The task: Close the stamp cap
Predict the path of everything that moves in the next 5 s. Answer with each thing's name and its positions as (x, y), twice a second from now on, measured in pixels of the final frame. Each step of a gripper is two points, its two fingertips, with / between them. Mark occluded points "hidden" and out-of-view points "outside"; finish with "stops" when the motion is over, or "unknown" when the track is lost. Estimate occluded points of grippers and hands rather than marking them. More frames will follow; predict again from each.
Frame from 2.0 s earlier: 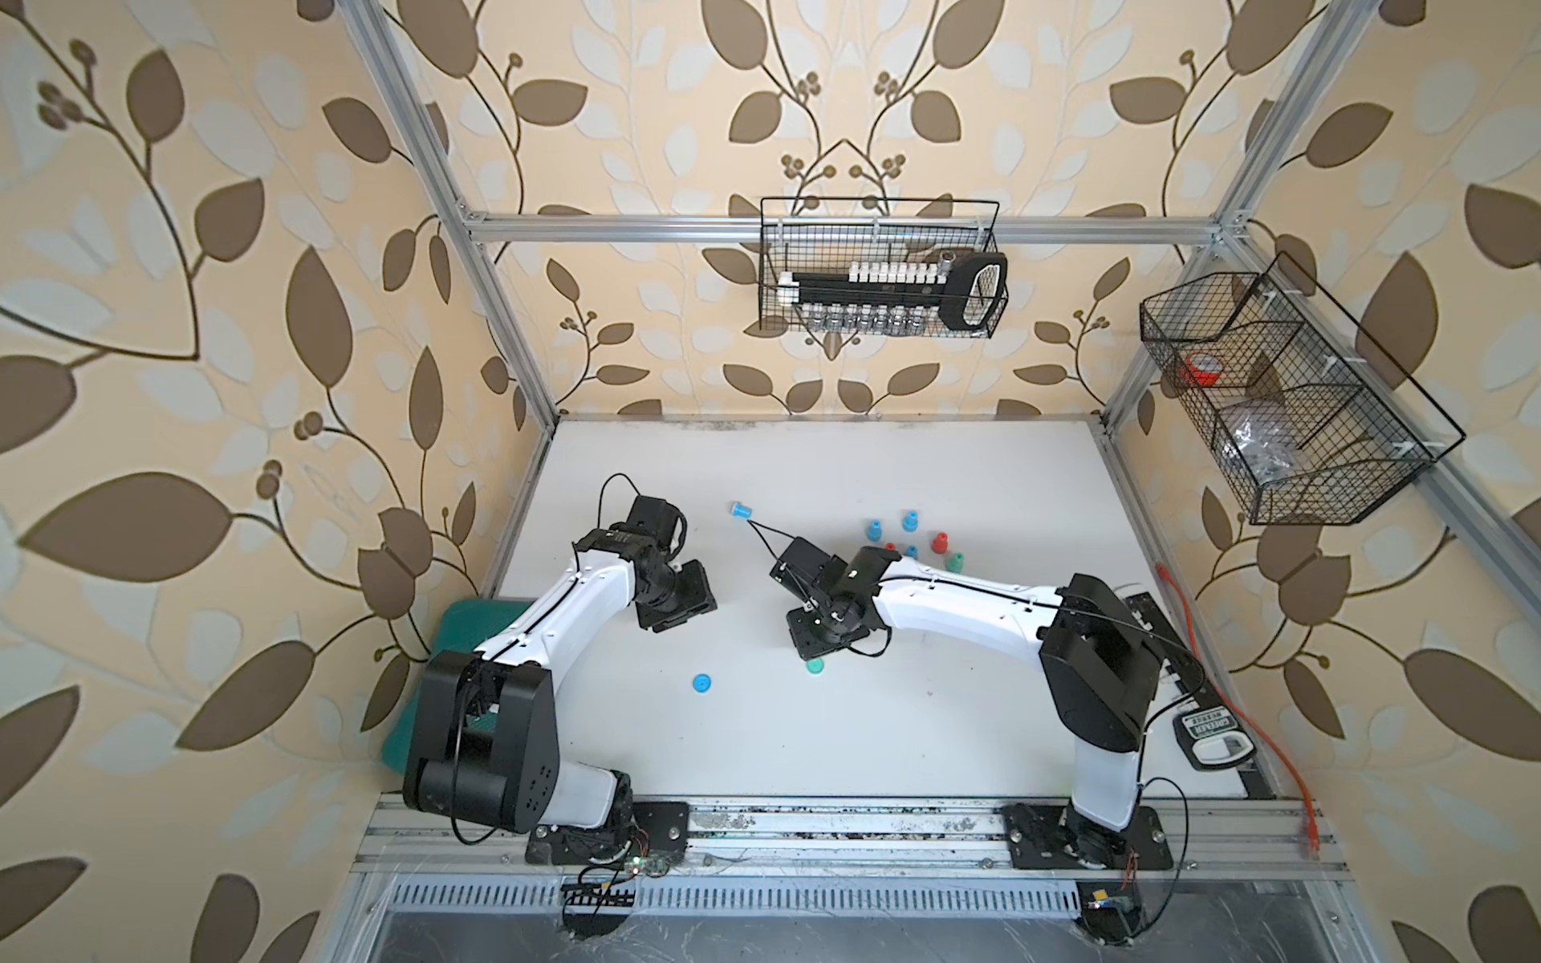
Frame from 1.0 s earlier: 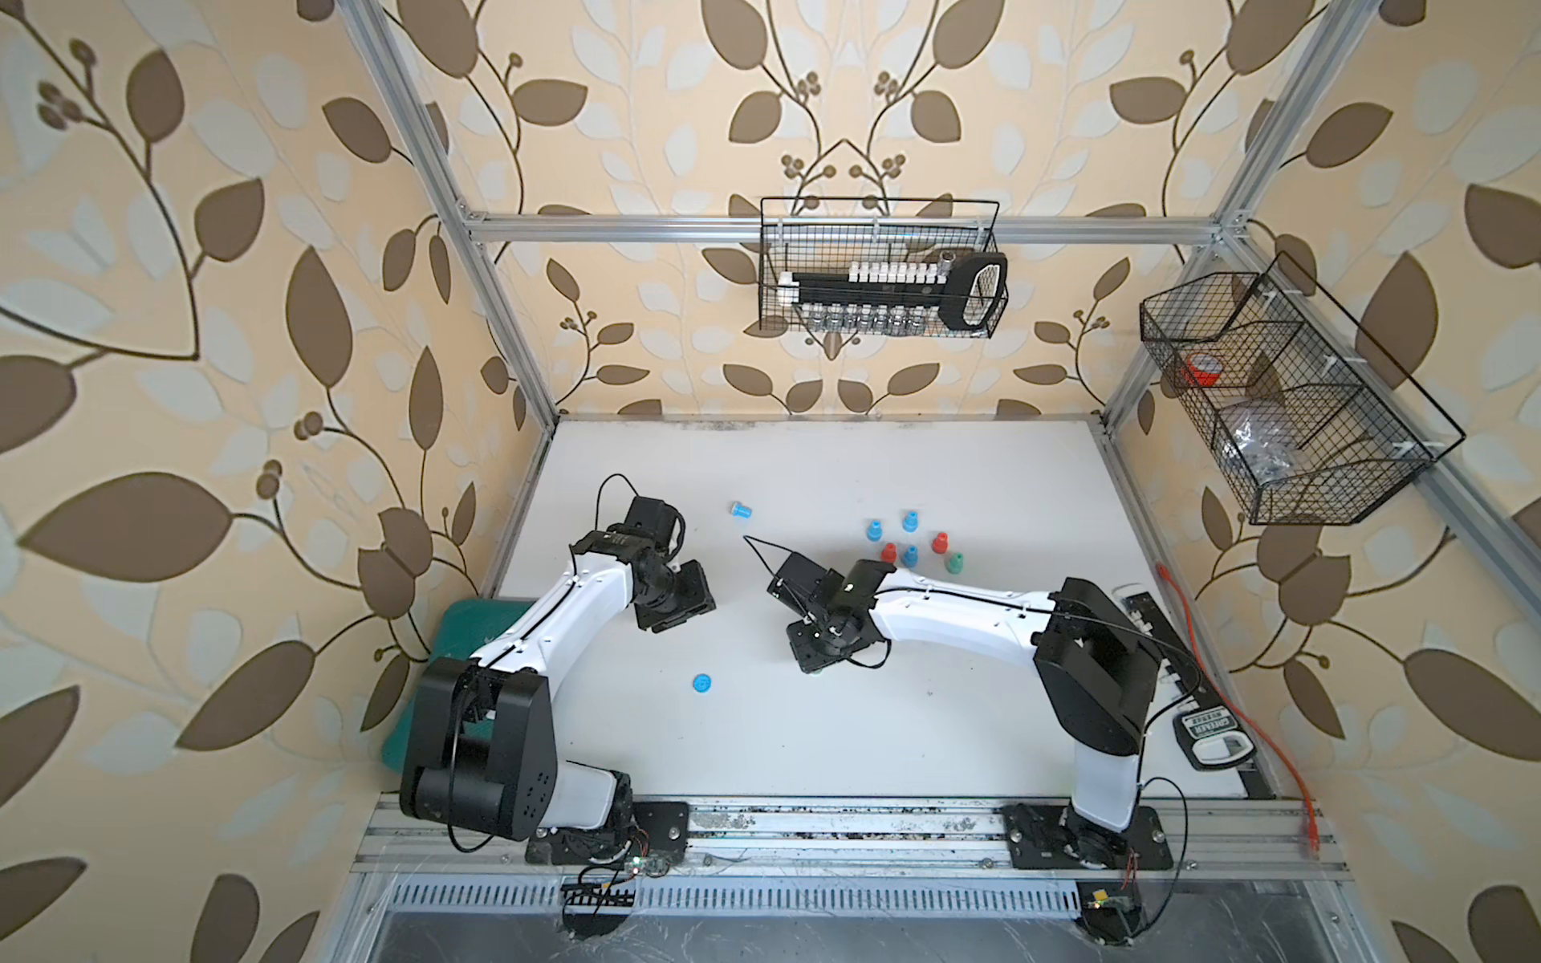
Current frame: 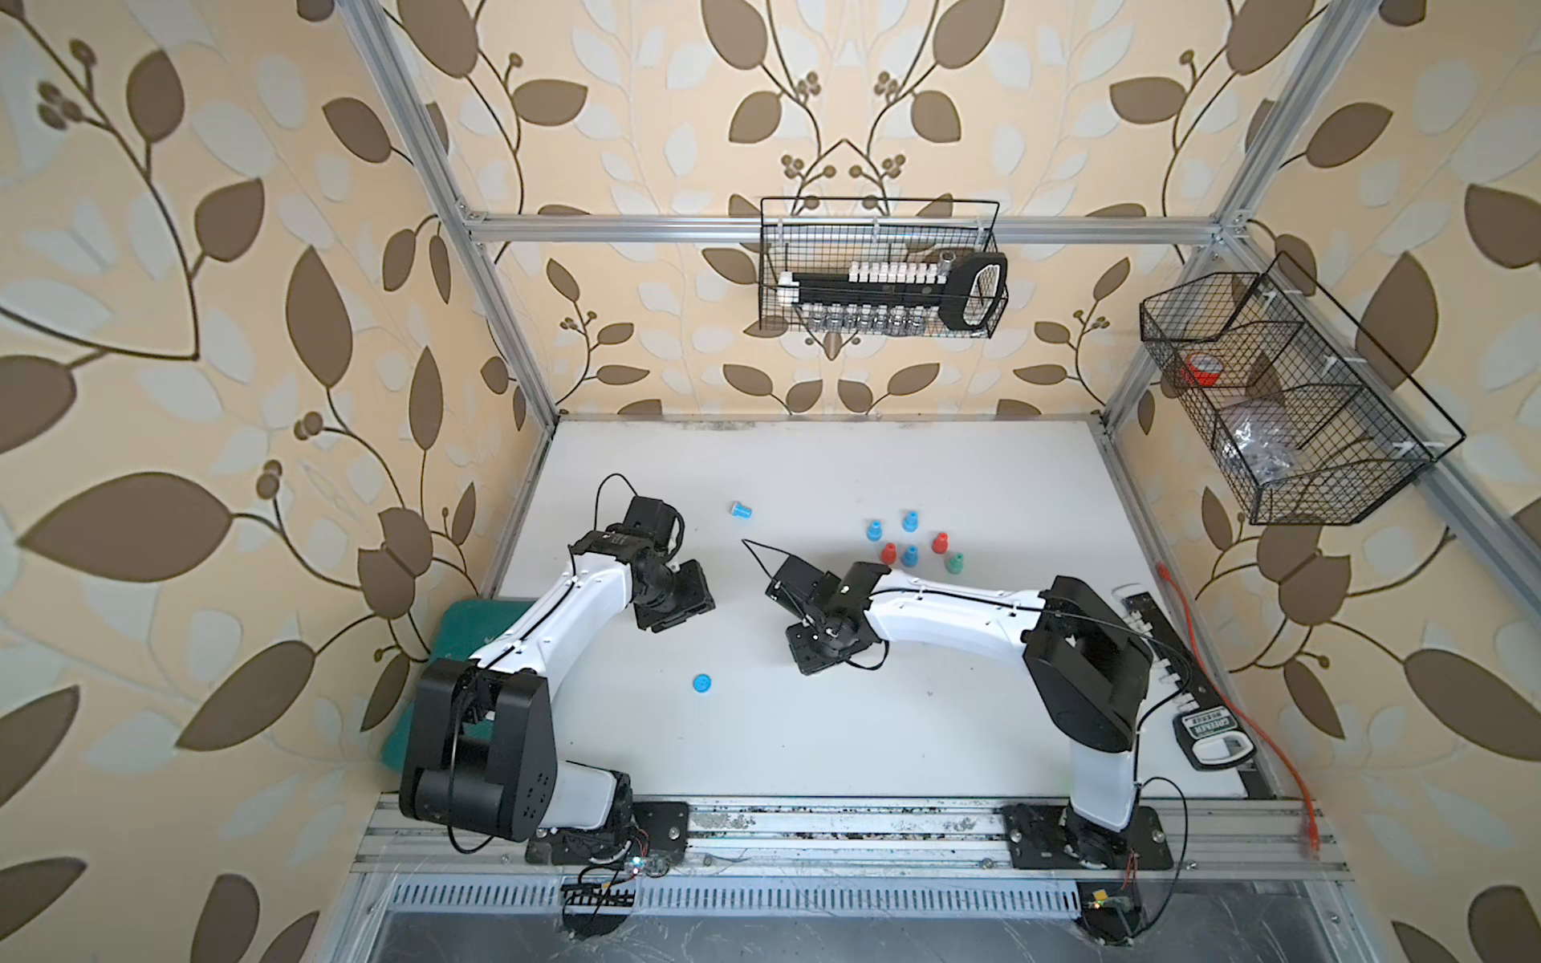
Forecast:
robot's left gripper: (687, 616)/(712, 605) (688, 615)/(713, 603) (689, 614)/(714, 603) (689, 615)/(713, 604) (687, 614)/(712, 602) (686, 608)/(714, 595) (689, 586)/(719, 573) (709, 509)/(738, 497) (732, 494)/(759, 485) (744, 514)/(770, 508) (737, 536)/(762, 532)
robot's right gripper: (812, 656)/(818, 654) (815, 653)/(820, 650) (814, 651)/(819, 649) (807, 654)/(812, 651) (854, 588)/(860, 586) (859, 591)/(875, 587) (846, 572)/(874, 563) (891, 511)/(926, 506) (913, 526)/(947, 523) (922, 534)/(956, 532) (928, 544)/(963, 543)

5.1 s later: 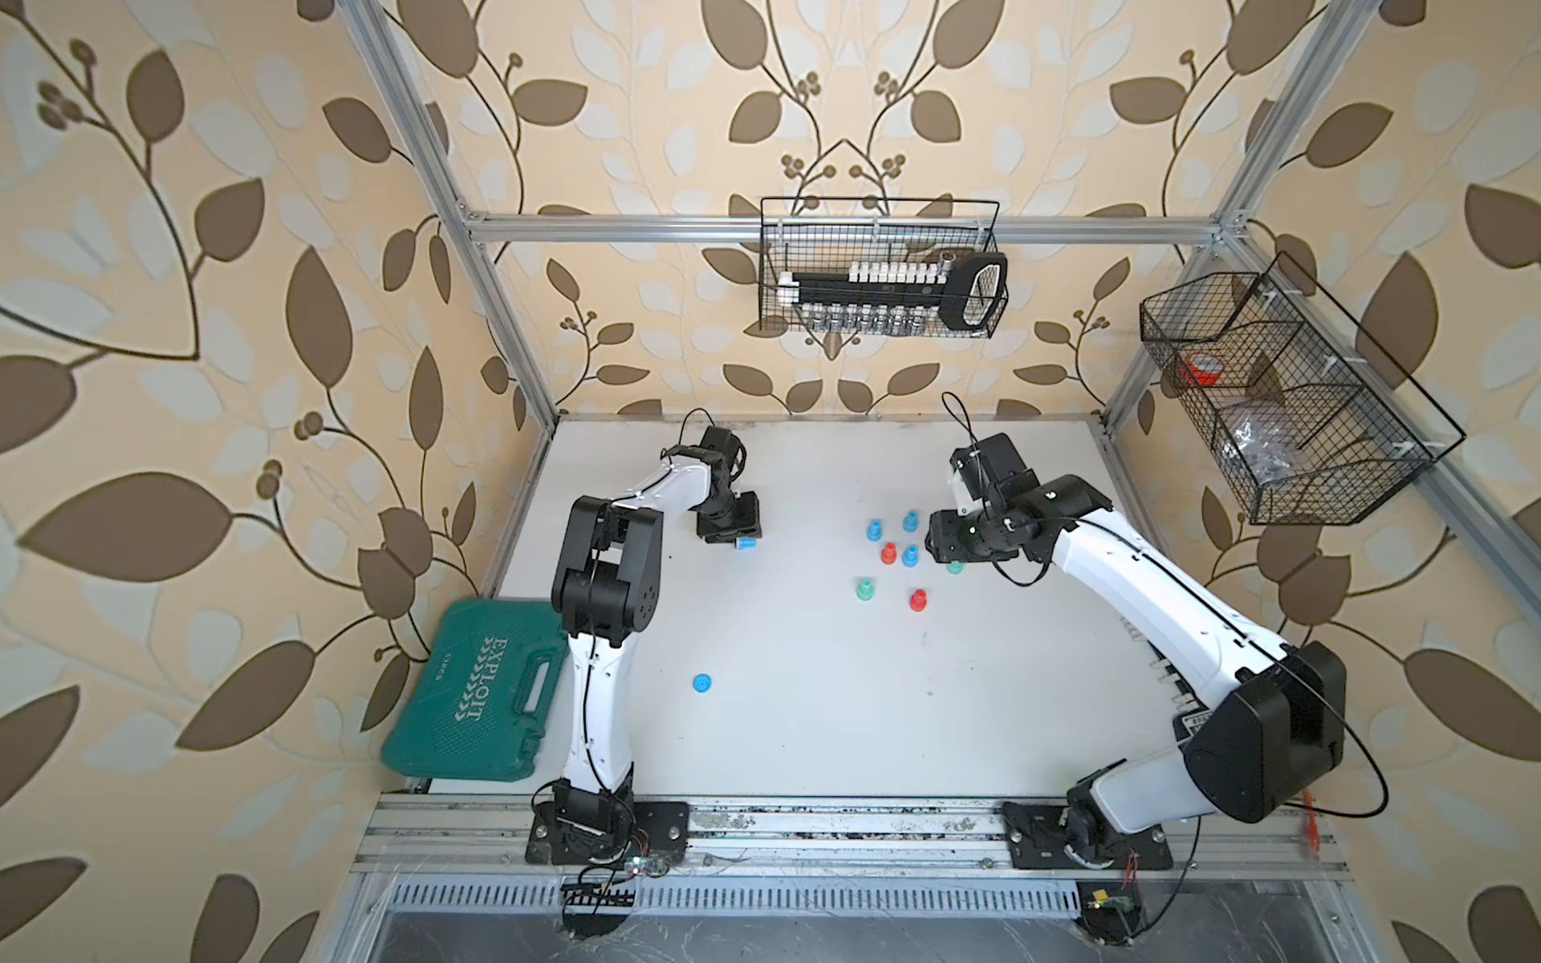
blue stamp body: (744, 539) (745, 559) (750, 565) (759, 564) (765, 575) (789, 632) (816, 674) hidden hidden hidden hidden
robot's left gripper: (737, 539)/(762, 535) (742, 563)/(767, 561) (750, 567)/(773, 567) (755, 561)/(776, 562) (755, 565)/(774, 565) (794, 641)/(813, 643) (812, 674)/(837, 675) (796, 685)/(828, 696) (797, 667)/(824, 684) (806, 638)/(830, 658) (809, 631)/(831, 649)
robot's right gripper: (930, 545)/(964, 544) (933, 549)/(967, 548) (934, 549)/(968, 549) (939, 551)/(973, 552) (937, 552)/(971, 553) (937, 565)/(972, 566) (949, 586)/(983, 588) (956, 596)/(991, 599) stops

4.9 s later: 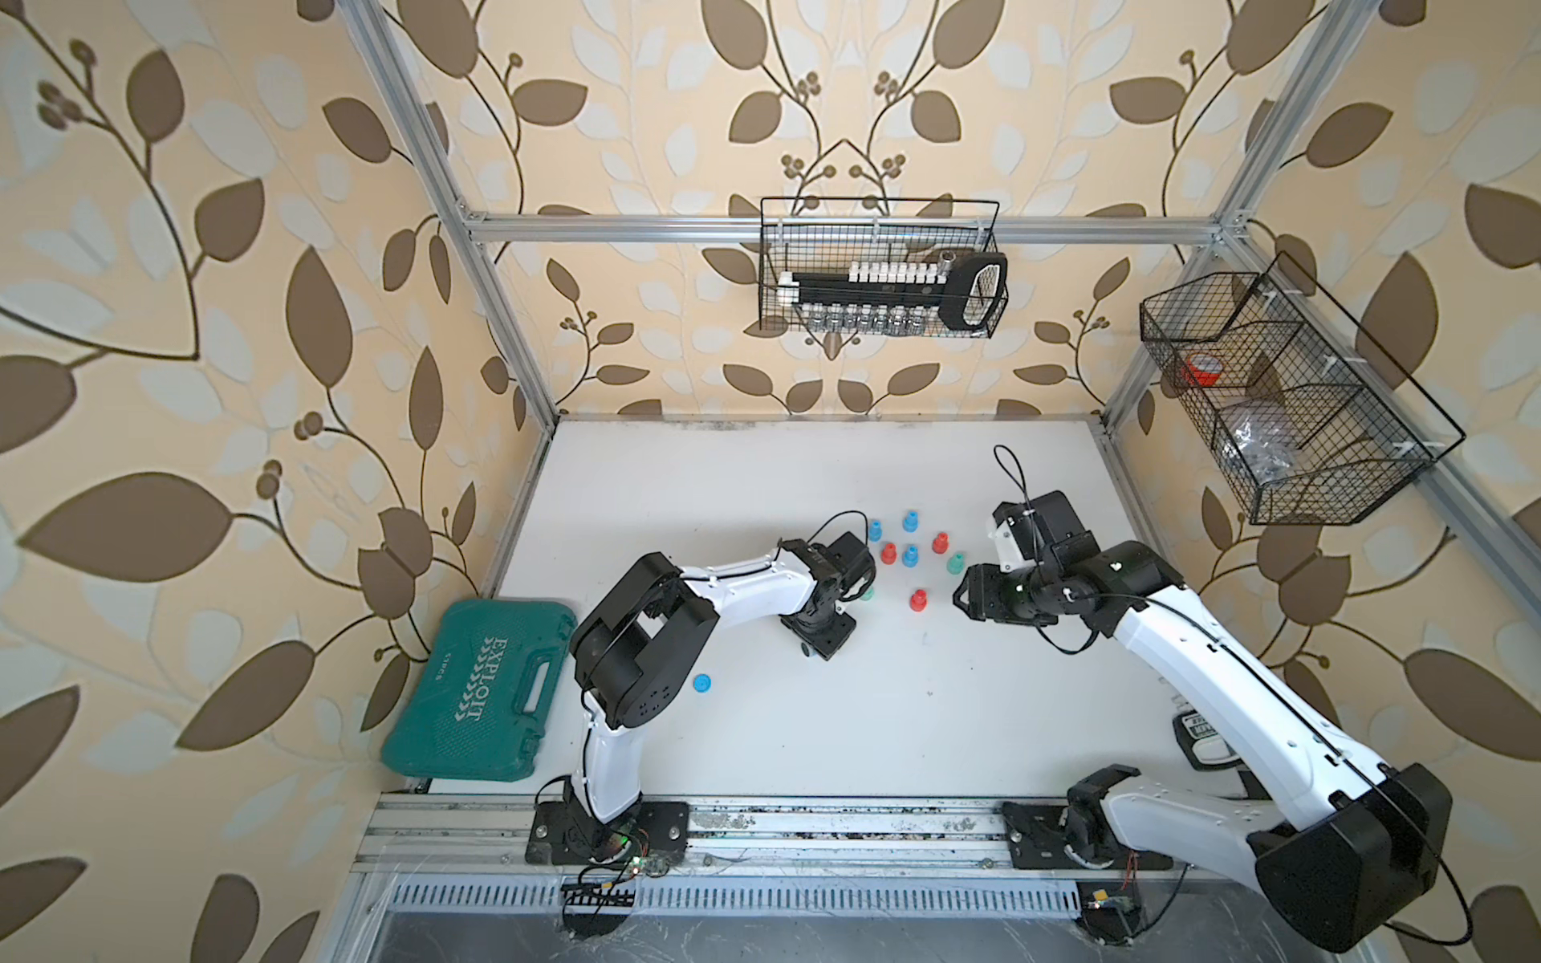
robot's left gripper: (811, 631)/(833, 649) (790, 629)/(813, 645) (793, 638)/(803, 646) (790, 638)/(802, 647) (806, 650)/(819, 660) (807, 653)/(820, 664) (809, 654)/(822, 665) (803, 651)/(823, 666) (756, 621)/(793, 639) (664, 660)/(698, 646) (677, 685)/(703, 670)
robot's right gripper: (957, 600)/(992, 604) (957, 601)/(992, 605) (957, 601)/(992, 605) (929, 606)/(960, 612) (861, 620)/(877, 629) (827, 632)/(842, 640) (815, 643)/(824, 648) (815, 646)/(818, 648) (862, 590)/(866, 592) (889, 594)/(893, 595) (889, 613)/(894, 614)

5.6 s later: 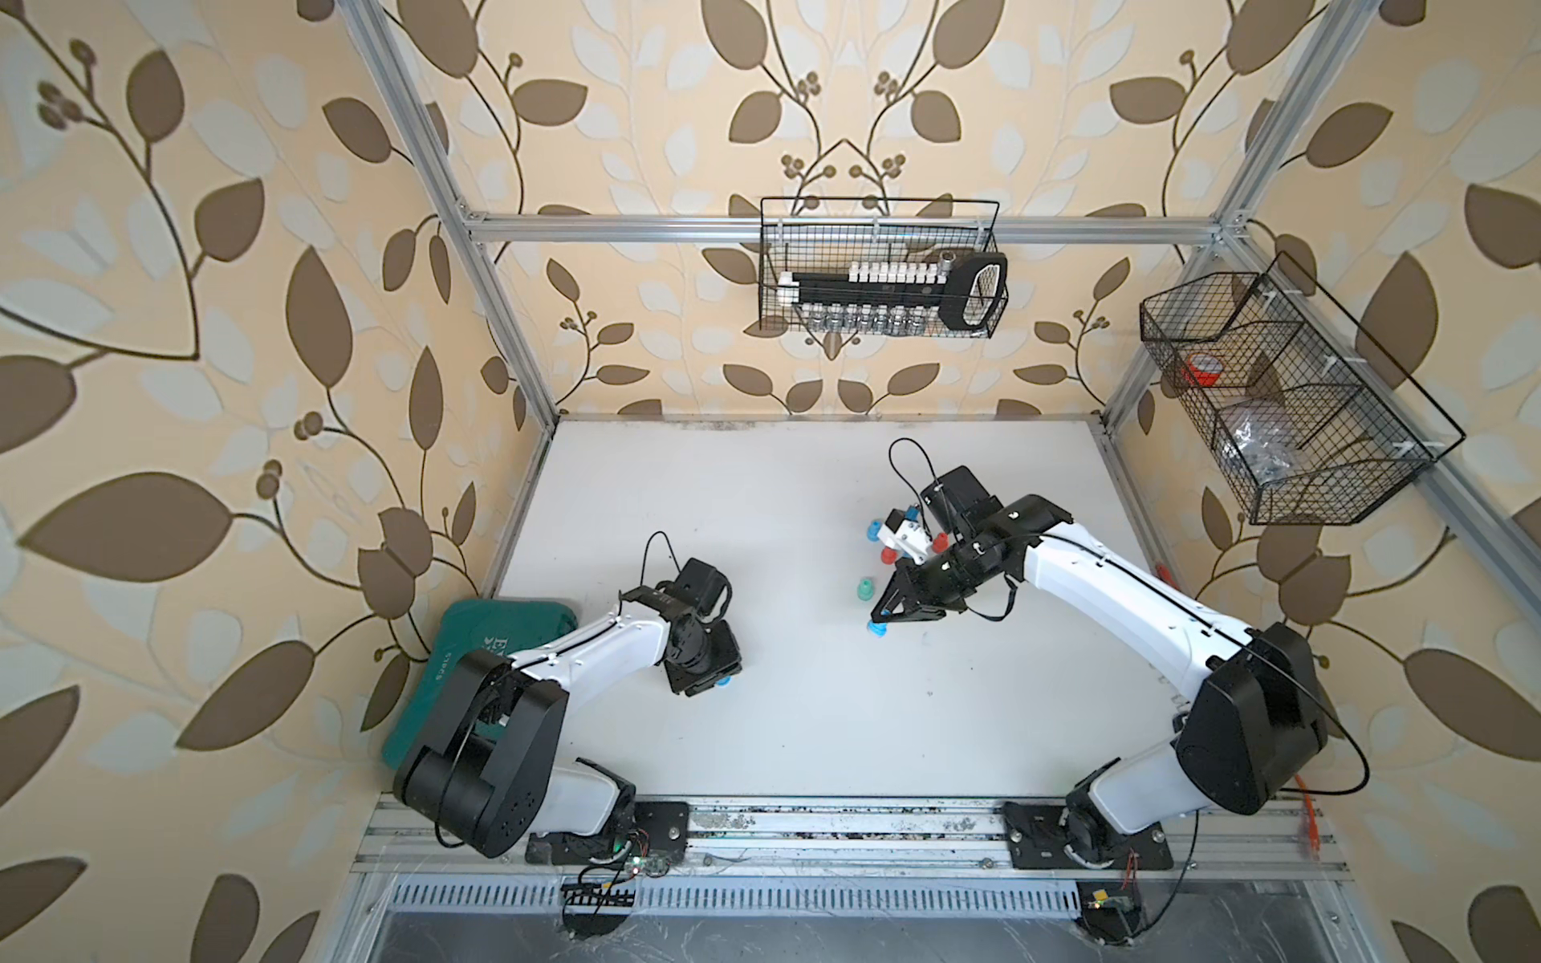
blue stamp body: (876, 626) (867, 633) (761, 652) hidden hidden hidden hidden hidden hidden hidden hidden
blue stamp cap: (720, 677) (758, 660) (758, 660) (758, 660) (758, 660) hidden hidden hidden hidden hidden hidden
robot's left gripper: (715, 683)/(737, 671) (722, 645)/(747, 631) (660, 646)/(683, 625) (657, 644)/(678, 623) (656, 644)/(678, 623) (656, 644)/(676, 623) (656, 643)/(677, 623) (658, 639)/(679, 619) (658, 639)/(679, 619) (655, 641)/(682, 615) (577, 589)/(632, 554)
robot's right gripper: (877, 618)/(881, 618) (864, 626)/(869, 626) (764, 644)/(769, 641) (756, 643)/(761, 641) (752, 649)/(757, 646) (754, 649)/(760, 647) (755, 650)/(761, 647) (767, 634)/(775, 630) (779, 641)/(792, 633) (773, 646)/(803, 627) (1000, 489)/(1076, 497)

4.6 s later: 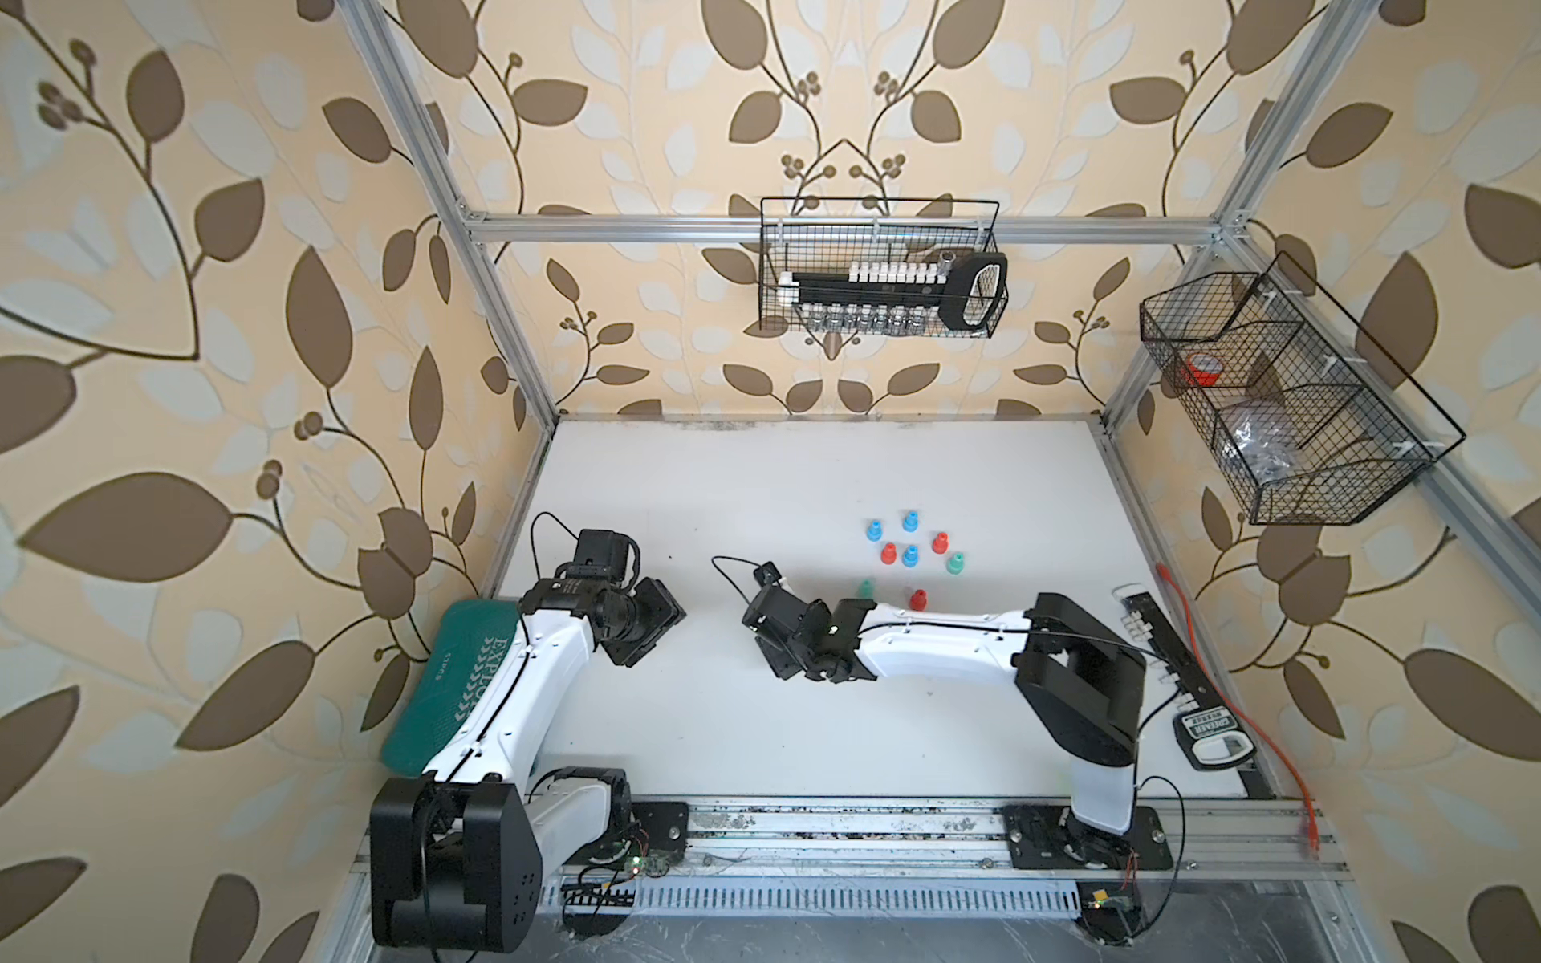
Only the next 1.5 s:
robot's left gripper: (654, 640)/(682, 613) (576, 602)/(631, 569) (591, 584)/(647, 566) (617, 556)/(673, 550)
robot's right gripper: (772, 641)/(807, 619) (1021, 522)/(1096, 532) (991, 550)/(1052, 549) (992, 548)/(1049, 546)

